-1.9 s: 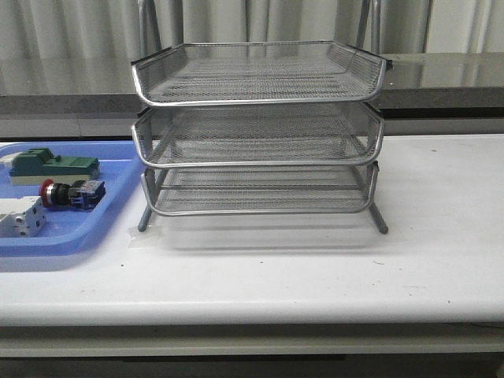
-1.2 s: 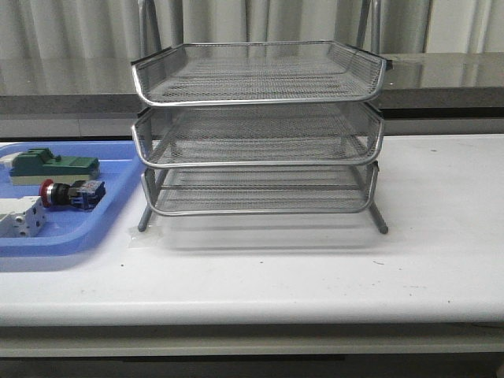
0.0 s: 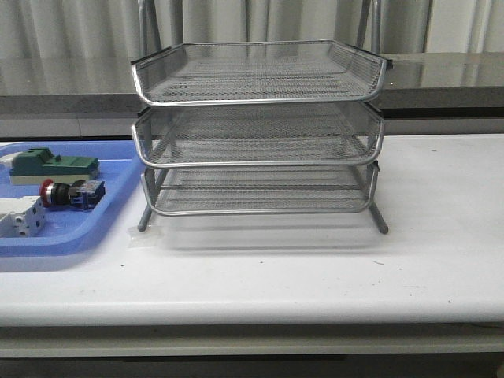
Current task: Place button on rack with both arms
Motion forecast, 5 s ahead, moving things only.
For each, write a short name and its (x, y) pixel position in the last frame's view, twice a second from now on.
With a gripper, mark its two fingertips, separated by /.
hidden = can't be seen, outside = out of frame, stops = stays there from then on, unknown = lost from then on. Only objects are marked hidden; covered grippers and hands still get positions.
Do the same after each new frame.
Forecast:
robot's right gripper: outside outside outside (436, 144)/(468, 164) (405, 143)/(433, 162) (402, 139)/(429, 158) (386, 136)/(409, 157) (360, 166)/(380, 187) (337, 149)/(354, 170) (342, 152)/(351, 163) (345, 165)/(353, 175)

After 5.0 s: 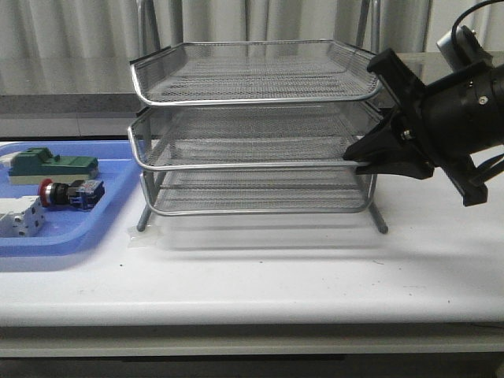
silver mesh tray: (256, 135) (257, 155) (257, 169) stops
robot's right gripper: (345, 165)/(353, 175) (372, 207)/(383, 220) (387, 215)/(405, 234) (399, 221)/(433, 246) outside outside outside outside outside stops

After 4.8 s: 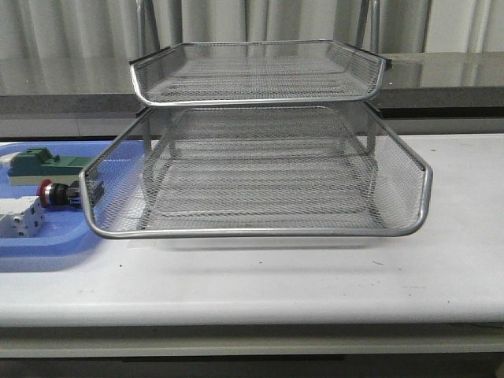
robot's left gripper: outside outside outside outside outside outside/(3, 61) (36, 96)/(58, 109) (60, 143)/(70, 159) (65, 175)/(69, 194) (72, 178)/(73, 199) (77, 185)/(78, 206)

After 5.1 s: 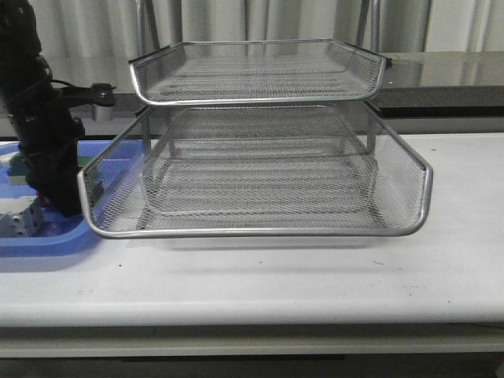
red-capped push button switch: (72, 195) (73, 193) (69, 179) (47, 117) (25, 55) (93, 74) (160, 94) (208, 123) (224, 145) (233, 167) (234, 171)
robot's left gripper: (77, 194)/(79, 215) (80, 202)/(81, 220) (80, 187)/(81, 196) (65, 121)/(71, 130) (21, 63)/(28, 71) outside/(5, 45) (141, 75)/(143, 83) (235, 145)/(241, 159) (241, 160)/(249, 175) (239, 157)/(251, 182) (229, 107)/(244, 129)

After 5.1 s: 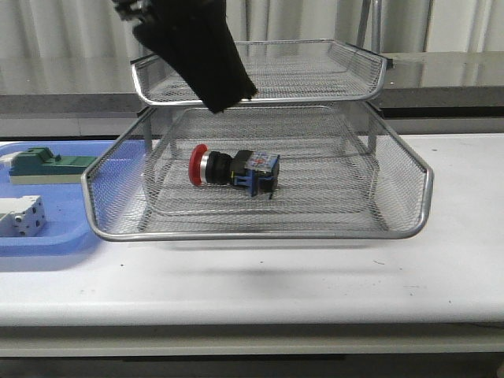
robot's left gripper: (218, 83)/(234, 102) outside outside outside outside outside outside stops
robot's right gripper: outside outside outside outside outside outside outside outside outside (385, 251)/(385, 251) (293, 291)/(293, 291)

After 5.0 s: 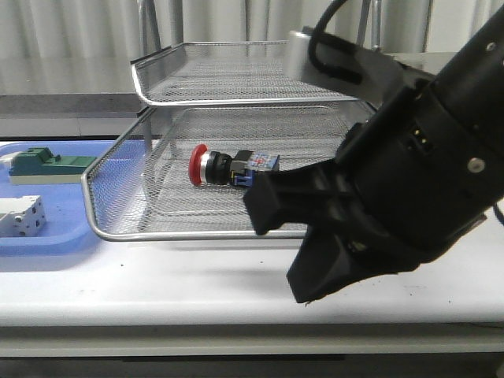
red-capped push button switch: (234, 171) (235, 169) (241, 149) (242, 142) (242, 135) (243, 130) stops
silver mesh tray: (257, 172) (258, 169) (259, 152) (259, 146) (259, 140) (259, 135) stops
robot's right gripper: (293, 291)/(293, 291) (276, 273)/(276, 273) (298, 224)/(298, 224) (319, 176)/(319, 176) (312, 182)/(312, 182) (364, 94)/(364, 94) outside outside outside outside outside

